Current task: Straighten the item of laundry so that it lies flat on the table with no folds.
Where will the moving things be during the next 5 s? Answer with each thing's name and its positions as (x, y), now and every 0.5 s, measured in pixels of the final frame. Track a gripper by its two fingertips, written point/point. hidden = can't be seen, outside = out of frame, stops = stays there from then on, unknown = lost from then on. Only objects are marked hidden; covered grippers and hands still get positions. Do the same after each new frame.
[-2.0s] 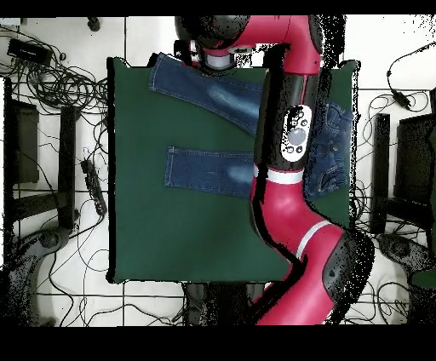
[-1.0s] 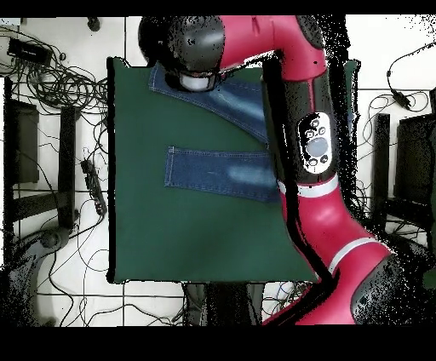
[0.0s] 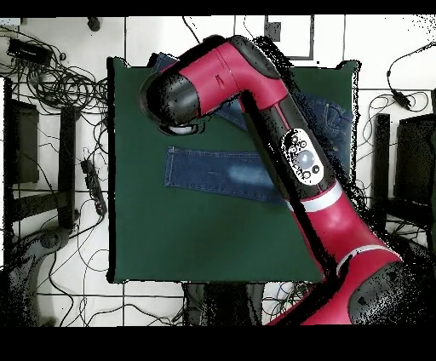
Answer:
gripper: (181, 106)/(197, 107) (185, 125)/(200, 126) (189, 145)/(204, 147) (200, 148)/(214, 150) (204, 153)/(217, 156) (215, 154)/(229, 158) (212, 150)/(225, 155) (211, 155)/(213, 155) (211, 151)/(211, 151) (204, 149)/(204, 149) (191, 159)/(191, 159)

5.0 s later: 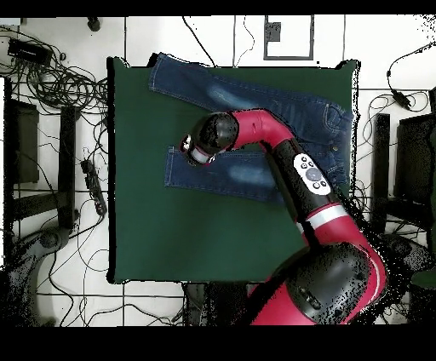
gripper: (191, 159)/(191, 159) (193, 165)/(193, 165) (189, 164)/(189, 164) (188, 164)/(188, 164) (188, 164)/(188, 164) (188, 164)/(188, 164) (188, 161)/(188, 161) (184, 149)/(184, 149) (179, 134)/(179, 134) (168, 139)/(168, 139) (160, 141)/(160, 141)

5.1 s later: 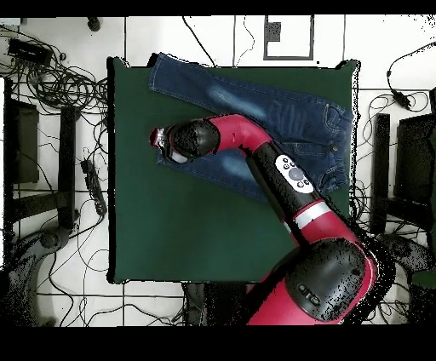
gripper: (159, 141)/(159, 141) (169, 131)/(169, 131) (187, 129)/(187, 129) (184, 142)/(184, 142) (180, 153)/(180, 153) (180, 153)/(180, 153) (180, 152)/(180, 152) (180, 150)/(180, 150) (180, 149)/(180, 149) (179, 148)/(179, 148) (177, 145)/(177, 145)

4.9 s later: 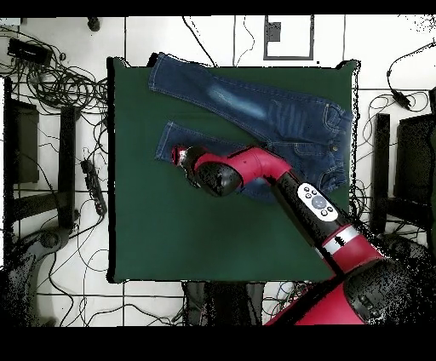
gripper: (178, 147)/(178, 147) (167, 131)/(167, 131) (159, 123)/(159, 123) (160, 121)/(160, 121) (161, 122)/(161, 122) (167, 144)/(167, 144) (172, 150)/(172, 150) (173, 149)/(173, 149) (183, 120)/(183, 120) (192, 113)/(192, 113) (185, 114)/(185, 114)

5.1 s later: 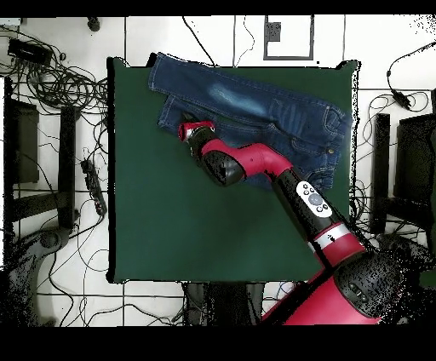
gripper: (184, 114)/(184, 114) (177, 122)/(177, 122) (175, 124)/(175, 124) (173, 122)/(173, 122) (163, 105)/(163, 105) (163, 101)/(163, 101) (163, 100)/(163, 100) (168, 106)/(168, 106) (177, 138)/(177, 138) (181, 144)/(181, 144) (185, 139)/(185, 139)

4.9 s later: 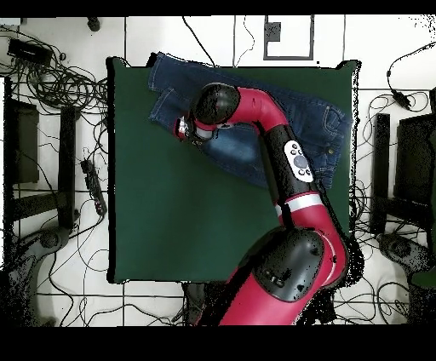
gripper: (183, 142)/(183, 142) (195, 117)/(195, 117) (209, 91)/(209, 91) (202, 81)/(202, 81) (187, 79)/(187, 79) (172, 85)/(172, 85) (177, 92)/(177, 92) (191, 84)/(191, 84) (195, 68)/(195, 68) (195, 81)/(195, 81) (196, 93)/(196, 93)

